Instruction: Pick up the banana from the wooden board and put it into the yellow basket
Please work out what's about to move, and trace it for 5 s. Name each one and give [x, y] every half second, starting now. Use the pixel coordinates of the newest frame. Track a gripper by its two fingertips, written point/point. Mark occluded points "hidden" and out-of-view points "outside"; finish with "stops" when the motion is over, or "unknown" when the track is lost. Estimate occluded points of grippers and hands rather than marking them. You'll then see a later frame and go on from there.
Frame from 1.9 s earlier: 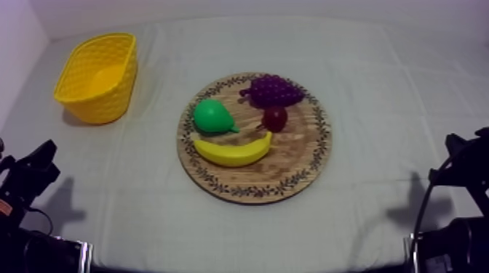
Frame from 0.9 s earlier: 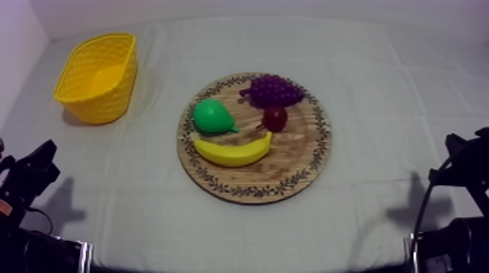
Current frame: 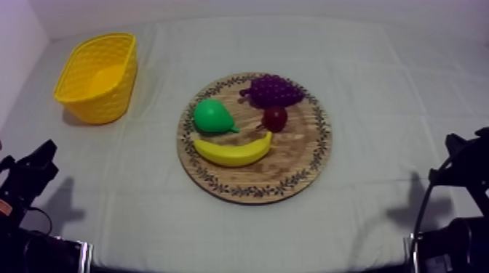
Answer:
robot's left gripper: [54, 145]/[54, 145] [53, 145]/[53, 145] [36, 100]/[36, 100] [64, 8]/[65, 9] [162, 40]/[163, 42] [194, 129]/[195, 131] [191, 150]/[192, 154] [182, 127]/[201, 175] [187, 131]/[208, 179] [210, 137]/[227, 180] [227, 129]/[237, 167]

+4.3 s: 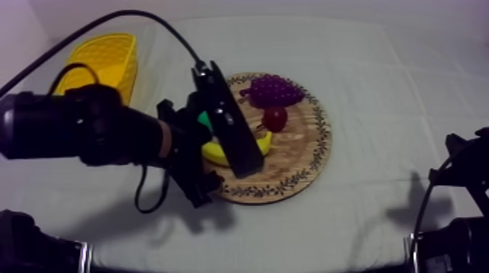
yellow banana: [232, 153] [234, 150] [235, 147] [227, 143] [210, 101] [149, 28] [96, 32] [90, 61] [92, 78] [95, 85] [96, 87]
dark red round fruit: [274, 119] [274, 118] [274, 118] [273, 118] [269, 125] [266, 131] [268, 127] [269, 119] stops
robot's left gripper: [199, 135]/[220, 179] [222, 133]/[234, 173] [230, 130]/[238, 163] [226, 142]/[232, 160] [212, 113]/[220, 132] [156, 31]/[168, 46] [93, 31]/[107, 38] [98, 59]/[112, 62] [102, 76]/[116, 78] [98, 66]/[115, 71] [100, 71]/[100, 71]

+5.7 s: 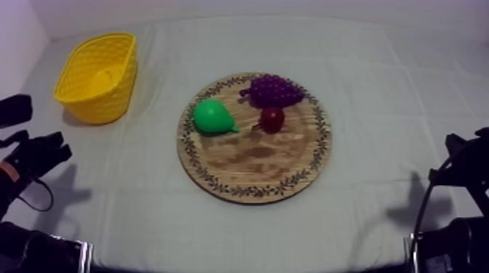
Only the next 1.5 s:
robot's left gripper: [63, 135]/[64, 135] [49, 147]/[49, 147] stops

